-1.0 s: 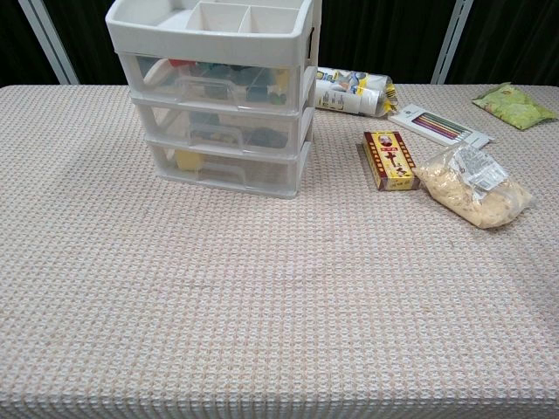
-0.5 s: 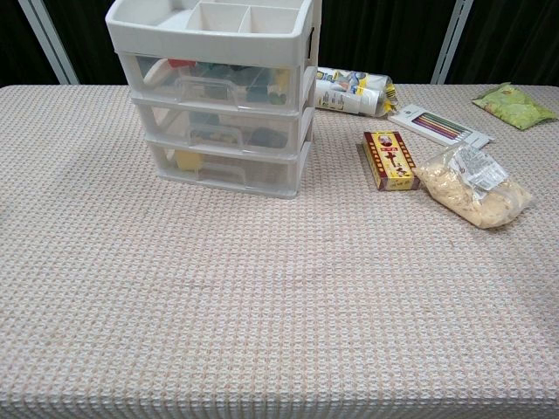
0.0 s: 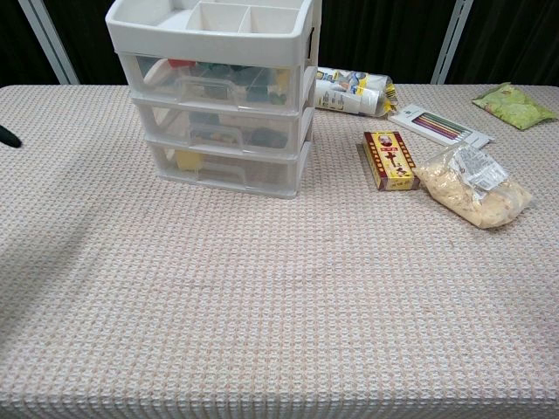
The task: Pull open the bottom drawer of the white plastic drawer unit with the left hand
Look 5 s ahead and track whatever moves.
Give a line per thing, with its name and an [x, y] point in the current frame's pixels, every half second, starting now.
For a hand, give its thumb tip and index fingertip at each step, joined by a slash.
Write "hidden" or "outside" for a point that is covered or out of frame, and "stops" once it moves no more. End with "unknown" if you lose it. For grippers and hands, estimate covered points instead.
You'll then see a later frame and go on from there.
clear plastic drawer: [231, 154] [231, 154] [231, 153] [234, 150] [235, 150] [236, 151] [235, 160] [234, 163] [234, 161] [234, 161] [234, 170]
pink binder clip: [234, 143] [234, 143] [235, 143] [241, 141] [246, 142] [249, 142] [249, 151] [248, 155] [248, 153] [248, 153] [246, 162]
correction tape dispenser: [269, 140] [269, 140] [270, 139] [275, 136] [278, 136] [280, 137] [280, 143] [279, 145] [279, 144] [279, 144] [278, 153]
five-fingered robot hand: [20, 144]/[2, 138] [183, 179]/[163, 204] [235, 178]/[226, 196] [255, 164]/[249, 175] [254, 163]/[254, 177] [252, 165]/[256, 179] [247, 177]/[254, 190] [229, 192]/[232, 175] [219, 204]/[228, 155] [218, 214]/[234, 157] [214, 225]/[236, 180]

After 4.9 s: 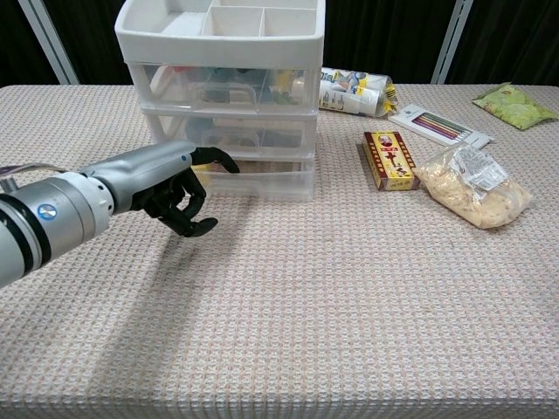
clear plastic drawer: [235, 163] [230, 196] [224, 209] stops
pink binder clip: [248, 155] [240, 189] [237, 200] [237, 200] [237, 200] [235, 202] [232, 207] [231, 211] [232, 200] [247, 217] [294, 259]
correction tape dispenser: [279, 146] [272, 182] [270, 194] stops
five-fingered robot hand: [217, 221]/[238, 172] [204, 244]/[230, 210] [186, 270]/[218, 235] [197, 198]/[224, 161] [215, 208]/[234, 177] [227, 217]/[241, 189] [230, 222]/[245, 195] [233, 218]/[240, 203] [235, 207]/[241, 193] [247, 227]/[259, 211] [238, 276]/[297, 218]

